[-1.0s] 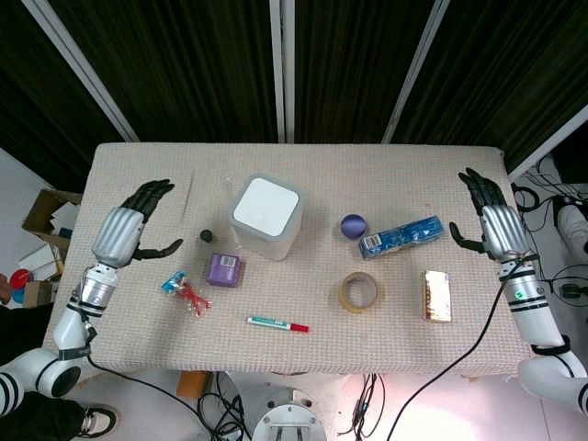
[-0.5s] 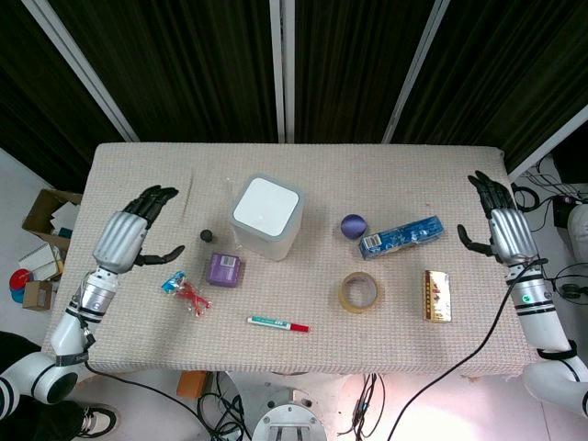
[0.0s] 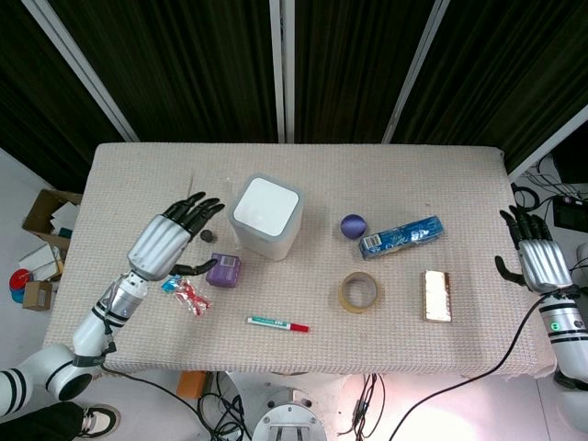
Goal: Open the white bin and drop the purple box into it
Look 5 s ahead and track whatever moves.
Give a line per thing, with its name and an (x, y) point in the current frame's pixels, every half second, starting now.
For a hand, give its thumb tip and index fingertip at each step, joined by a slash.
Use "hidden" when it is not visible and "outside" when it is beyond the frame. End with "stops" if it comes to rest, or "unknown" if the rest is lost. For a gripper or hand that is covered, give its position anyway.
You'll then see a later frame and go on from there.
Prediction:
purple box: (223, 270) (223, 270) (223, 270) (223, 270) (223, 270) (223, 270) (223, 270) (222, 270) (210, 264) (195, 246) (247, 218)
left robot hand: (217, 261)/(224, 205) (259, 262)/(275, 213) (252, 259)/(268, 210) (222, 259)/(231, 205) (169, 295)/(168, 239) (207, 300)/(217, 250) (215, 292)/(228, 247) (217, 284)/(232, 246) (207, 280)/(219, 246) (192, 265)/(202, 228) (243, 236)/(258, 198)
right robot hand: (497, 256)/(501, 211) (495, 266)/(497, 222) (500, 263)/(503, 220) (499, 259)/(504, 214) (506, 248)/(514, 199) (516, 249)/(525, 200) (518, 251)/(528, 201) (522, 250)/(532, 200) stops

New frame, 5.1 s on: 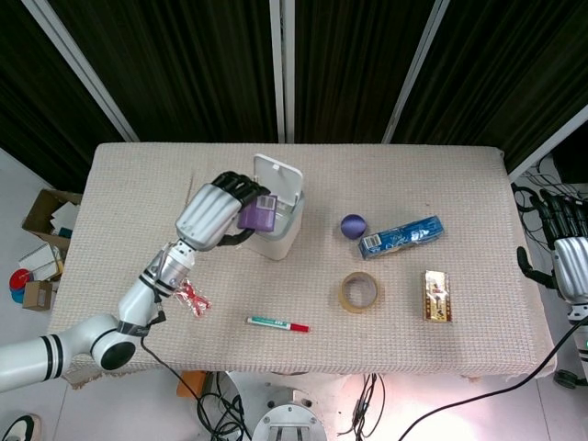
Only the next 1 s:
purple box: (257, 212) (260, 203) (261, 225)
left robot hand: (253, 231)/(269, 192) (256, 220)/(274, 177) (231, 237)/(244, 173)
right robot hand: (520, 247)/(531, 197) (520, 246)/(531, 196) (529, 255)/(542, 206)

